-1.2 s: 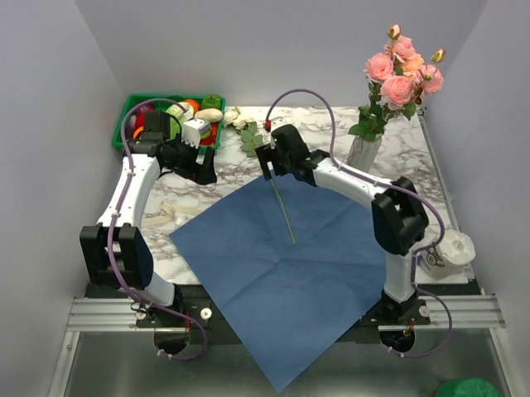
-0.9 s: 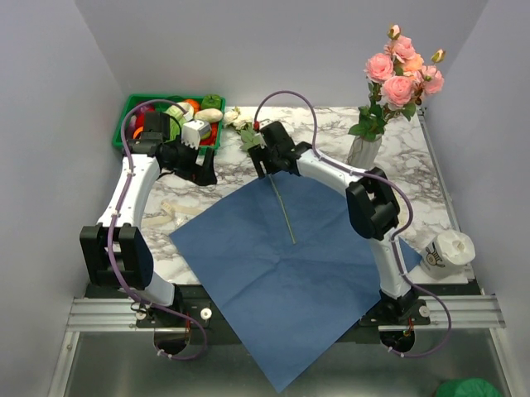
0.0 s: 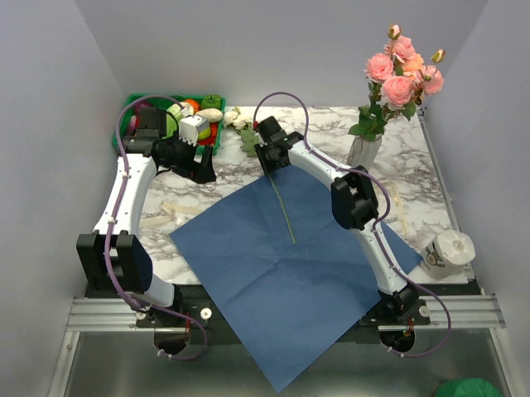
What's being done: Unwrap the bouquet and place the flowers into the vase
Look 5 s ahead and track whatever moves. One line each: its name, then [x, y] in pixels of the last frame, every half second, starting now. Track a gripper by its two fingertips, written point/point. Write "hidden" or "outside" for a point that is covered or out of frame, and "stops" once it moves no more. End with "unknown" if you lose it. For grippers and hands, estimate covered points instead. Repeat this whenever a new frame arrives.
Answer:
white rose stem: [263, 165] [278, 174] [284, 183] [287, 191] [291, 199] [291, 167] [331, 88] [399, 45] [409, 49] [389, 69] [363, 106]
robot's right gripper: [264, 174]/[272, 171] [278, 183]/[278, 183] [292, 187]/[292, 187] [295, 207]/[299, 206] [290, 205]/[295, 204] [288, 193]/[288, 193] [344, 49]/[345, 49] [393, 47]/[394, 47] [411, 36]/[412, 36] [384, 74]/[384, 74] [359, 103]/[382, 103]

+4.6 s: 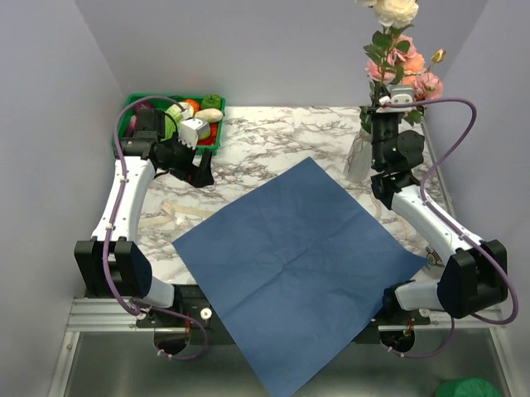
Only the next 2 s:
white rose stem: [383, 74] [358, 114] [358, 96] [350, 85] [347, 85]
robot's right gripper: [379, 84]/[380, 84] [358, 107]/[382, 108] [364, 103]/[379, 107] [365, 136]/[382, 143] [339, 163]/[366, 164]

